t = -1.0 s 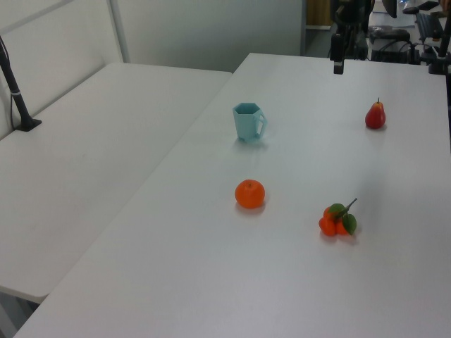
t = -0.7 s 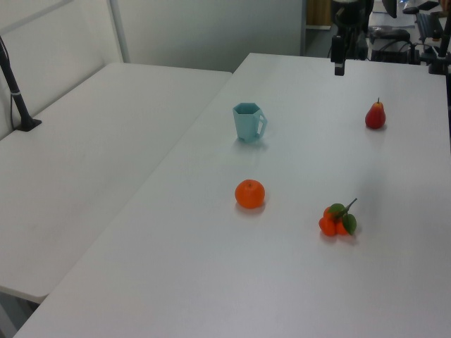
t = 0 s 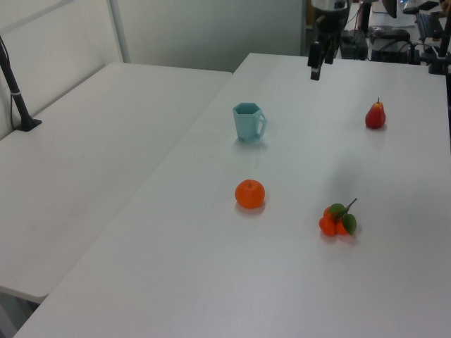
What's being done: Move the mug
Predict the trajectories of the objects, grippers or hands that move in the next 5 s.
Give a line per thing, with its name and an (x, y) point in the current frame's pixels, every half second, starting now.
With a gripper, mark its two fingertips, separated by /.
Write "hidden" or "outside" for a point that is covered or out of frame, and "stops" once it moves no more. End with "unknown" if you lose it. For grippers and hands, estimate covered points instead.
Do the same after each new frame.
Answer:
light blue hexagonal mug: (249, 123) (249, 123) (249, 123) (249, 123) (246, 122) (249, 116) (273, 109) (307, 127) (319, 142) stops
gripper: (327, 64)/(314, 79) (293, 93)/(279, 107) (271, 117)/(258, 129) (266, 126)/(259, 133) (260, 127)/(256, 130) (259, 122)/(255, 125) (286, 106)/(283, 110) (328, 134)/(325, 138) (334, 139)/(328, 147) (341, 128)/(331, 145) (337, 74)/(324, 90)

